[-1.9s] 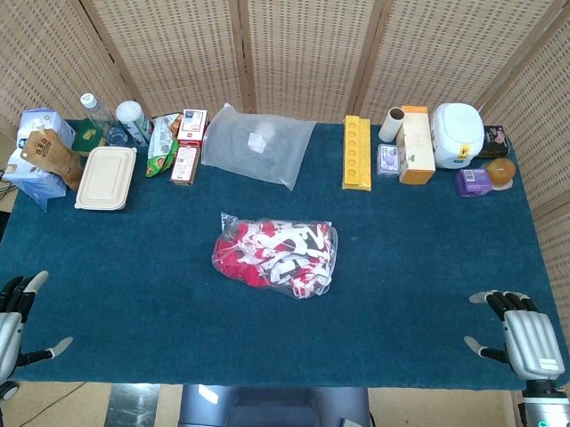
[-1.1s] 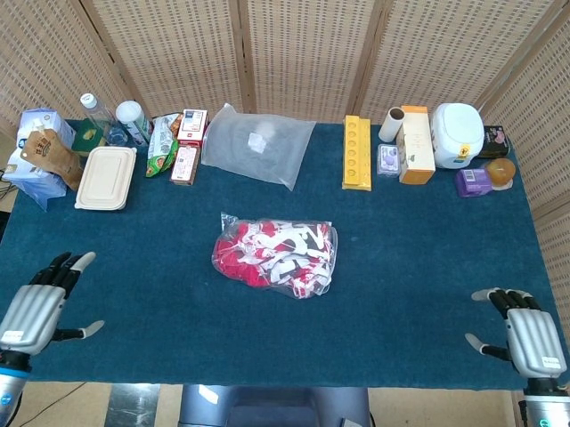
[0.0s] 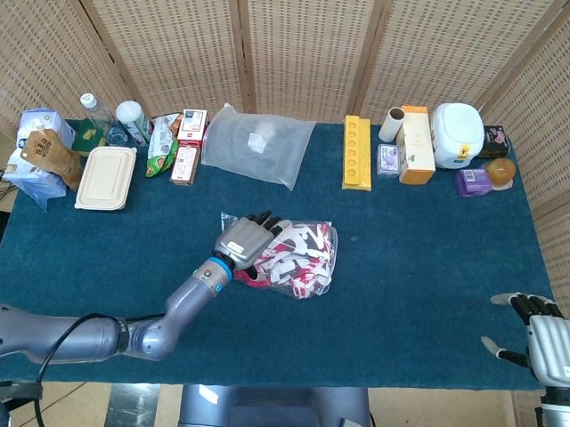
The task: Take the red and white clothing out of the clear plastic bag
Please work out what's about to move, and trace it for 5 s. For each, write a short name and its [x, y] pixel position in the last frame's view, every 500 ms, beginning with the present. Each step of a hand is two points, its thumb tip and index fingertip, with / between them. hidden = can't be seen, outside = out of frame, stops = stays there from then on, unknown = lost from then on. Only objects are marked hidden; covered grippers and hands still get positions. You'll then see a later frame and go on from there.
clear plastic bag: [276, 256] [279, 257] [281, 258] [281, 258] [273, 247] [289, 262] [306, 270] [319, 274] [325, 276] [326, 278] [328, 281]
red and white clothing: [275, 257] [279, 258] [283, 260] [289, 261] [281, 249] [295, 264] [311, 270] [325, 274] [331, 276] stops
left robot hand: [256, 278]/[289, 222] [272, 283]/[301, 236] [283, 276]/[307, 238] [280, 272]/[302, 242] [265, 263]/[279, 235] [275, 278]/[290, 249] [292, 283]/[307, 255] [307, 286]/[323, 258] [313, 288]/[332, 262] stops
right robot hand: [482, 338]/[491, 300] [482, 335]/[491, 298] [481, 334]/[492, 295] [478, 331]/[489, 293] [459, 316]/[467, 278] [424, 292]/[431, 256] [393, 290]/[395, 253] [375, 294]/[374, 256] [366, 295]/[362, 260] [364, 294]/[361, 262] [362, 297]/[360, 262]

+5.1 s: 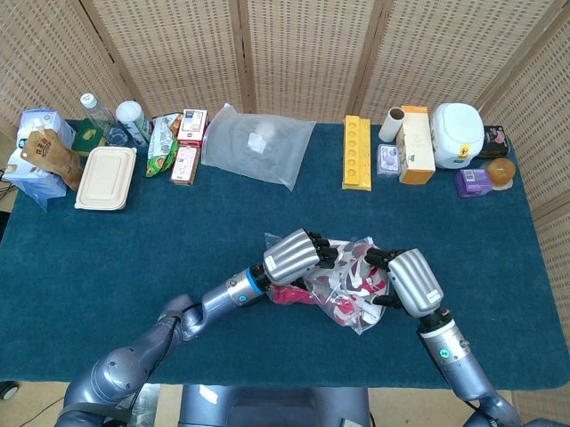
clear plastic bag: [329, 281] [331, 282] [327, 283] [315, 283] [301, 284] [296, 286] [292, 285] [265, 273] [229, 258] [221, 256] [214, 260]
red and white clothing: [333, 280] [333, 284] [329, 285] [318, 286] [303, 286] [298, 287] [295, 286] [302, 277] [324, 266] [338, 268] [341, 269]
left robot hand: [310, 289]/[333, 265] [310, 286]/[356, 236] [261, 270]/[296, 218] [230, 261]/[261, 212] [234, 261]/[269, 221] [246, 259]/[276, 229] [246, 257]/[267, 234] [210, 249]/[225, 231] [167, 241]/[175, 214] [160, 251]/[166, 196] [113, 272]/[108, 208]
right robot hand: [362, 298]/[360, 262] [366, 294]/[363, 259] [367, 296]/[362, 261] [357, 298]/[348, 264] [342, 299]/[331, 265] [337, 299]/[326, 266] [340, 299]/[329, 267] [352, 294]/[344, 262] [374, 285]/[370, 246] [390, 282]/[388, 229] [420, 287]/[421, 229]

